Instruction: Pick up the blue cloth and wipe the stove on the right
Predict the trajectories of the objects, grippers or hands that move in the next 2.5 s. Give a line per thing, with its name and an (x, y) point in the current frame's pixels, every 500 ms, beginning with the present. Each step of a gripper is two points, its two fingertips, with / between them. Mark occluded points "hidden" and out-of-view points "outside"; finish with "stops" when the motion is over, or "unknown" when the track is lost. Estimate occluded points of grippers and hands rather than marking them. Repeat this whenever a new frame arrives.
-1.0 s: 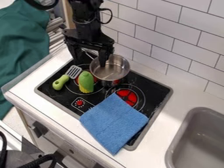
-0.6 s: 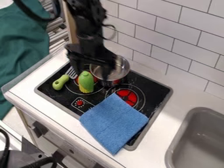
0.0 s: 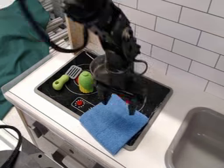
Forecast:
blue cloth: (114, 123) (115, 122) (124, 115) (132, 108) (144, 94) (143, 91)
black robot gripper: (105, 104)/(132, 115) (108, 116)/(133, 126) (117, 111)/(142, 119) (126, 105)/(151, 110) (138, 89)/(161, 96) (132, 81)/(157, 88)

